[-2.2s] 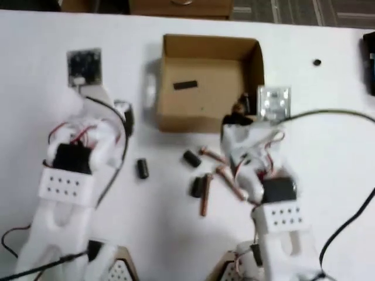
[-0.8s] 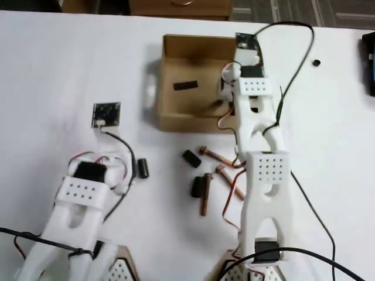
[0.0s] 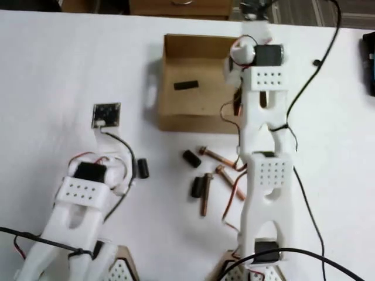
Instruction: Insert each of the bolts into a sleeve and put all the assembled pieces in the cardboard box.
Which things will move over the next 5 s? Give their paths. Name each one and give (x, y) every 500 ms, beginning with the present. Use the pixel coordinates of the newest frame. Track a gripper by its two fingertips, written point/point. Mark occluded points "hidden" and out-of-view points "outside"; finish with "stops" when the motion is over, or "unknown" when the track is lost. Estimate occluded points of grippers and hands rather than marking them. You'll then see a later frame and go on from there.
left gripper: (114, 174)/(121, 176) (114, 186)/(121, 187) (112, 186)/(119, 187) stops
right gripper: (237, 83)/(253, 83) (194, 115)/(206, 105) (195, 135)/(207, 126) (197, 156)/(208, 147) (195, 168)/(207, 159) (193, 178)/(206, 169) (191, 187)/(204, 179) (191, 187)/(206, 182) (189, 183)/(205, 182) (186, 186)/(202, 184) (188, 188)/(204, 187)

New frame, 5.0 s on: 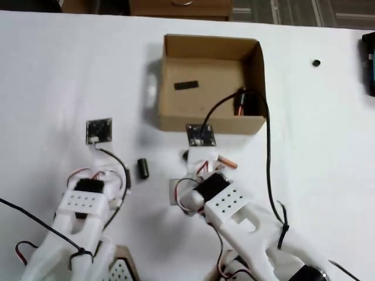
copper bolt: (206, 194) hidden hidden hidden (214, 196) stops
left gripper: (109, 187)/(116, 187) (109, 187)/(116, 187) (109, 187)/(116, 187) (109, 187)/(116, 187) (109, 187)/(116, 187) (125, 179)/(132, 180) (144, 169)/(151, 170) (184, 170)/(191, 173) (207, 177)/(218, 182) (206, 182)/(223, 190) (206, 179)/(222, 186)
right gripper: (188, 188)/(204, 187) (190, 187)/(206, 187) (195, 188)/(206, 188) (194, 182)/(205, 183) (193, 177)/(204, 178) (230, 167)/(240, 170) (275, 156)/(285, 162) (301, 164)/(309, 172) (318, 170)/(324, 178) stops

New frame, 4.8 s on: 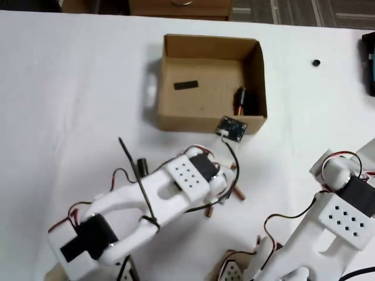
black sleeve: hidden hidden hidden hidden hidden hidden hidden (170, 158) (170, 165) (169, 168) (173, 160)
copper bolt: (214, 196) (213, 195) (212, 195) (211, 189) (207, 157) (176, 144) (145, 131) (131, 123) (143, 120) (154, 116) (156, 118)
left gripper: (205, 178)/(223, 185) (207, 182)/(221, 187) (208, 185)/(218, 189) (209, 182)/(216, 185) (206, 153)/(213, 155) (174, 143)/(182, 144) (142, 133)/(151, 133) (127, 127)/(136, 126) (139, 124)/(148, 122) (150, 121)/(159, 118) (153, 122)/(162, 120)
right gripper: (319, 170)/(325, 179) (319, 170)/(325, 179) (319, 170)/(325, 179) (315, 169)/(322, 177) (295, 161)/(304, 167) (244, 162)/(255, 164) (194, 164)/(206, 160) (165, 167)/(178, 160) (165, 173)/(178, 166) (164, 175)/(176, 167) (167, 168)/(180, 161)

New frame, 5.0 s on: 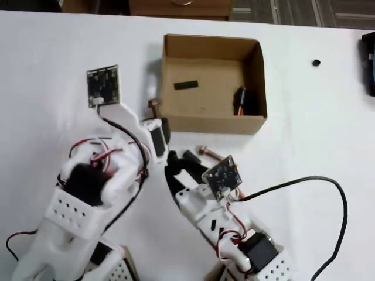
black sleeve: (173, 160) (174, 160) (175, 160) hidden hidden (207, 143) (215, 112) (219, 77) hidden hidden hidden
copper bolt: (156, 118) (161, 121) (171, 131) (186, 146) (190, 148) (207, 141) (215, 111) (219, 81) hidden hidden hidden
left gripper: (153, 122)/(162, 120) (158, 126)/(167, 124) (167, 134)/(184, 133) (180, 148)/(216, 148) (177, 146)/(230, 149) (147, 128)/(176, 124) (127, 153)/(137, 152) (120, 188)/(127, 190) stops
right gripper: (167, 168)/(180, 161) (168, 168)/(181, 161) (172, 165)/(186, 159) (180, 161)/(194, 155) (185, 159)/(198, 153) (201, 147)/(214, 143) (207, 115)/(222, 113) (213, 84)/(226, 82) (218, 92)/(230, 91) (221, 98)/(235, 97) (223, 91)/(240, 89)

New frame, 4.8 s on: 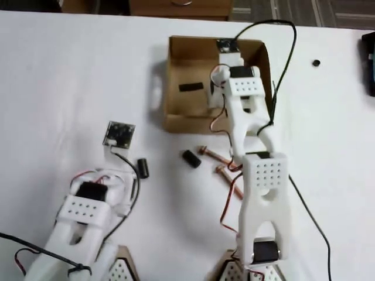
left gripper: (120, 188)/(127, 190) (118, 188)/(125, 190) (93, 186)/(100, 185) (86, 185)/(93, 184) stops
right gripper: (221, 98)/(238, 97) (226, 80)/(244, 78) (218, 105)/(236, 101) (209, 140)/(226, 134) (205, 164)/(221, 155) (199, 179)/(213, 169) (186, 165)/(200, 154) (184, 162)/(198, 150) stops

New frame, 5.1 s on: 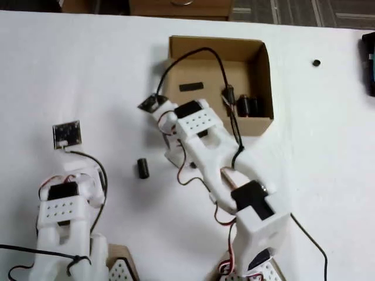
left gripper: (86, 185)/(93, 184) (86, 185)/(93, 184) (85, 184)/(92, 182) (85, 176)/(92, 175) (104, 167)/(112, 167) (146, 165)/(154, 167) (161, 171)/(169, 174) (164, 172)/(172, 175) (186, 162)/(195, 162) (211, 163)/(223, 160) (220, 171)/(235, 166)
right gripper: (183, 162)/(197, 150) (183, 164)/(195, 155) (187, 159)/(197, 153) (206, 141)/(216, 135) (275, 130)/(287, 128) (338, 150)/(349, 152) (352, 159)/(363, 163) (352, 160)/(363, 164) (348, 157)/(359, 161) (349, 155)/(360, 159) (355, 155)/(366, 159)

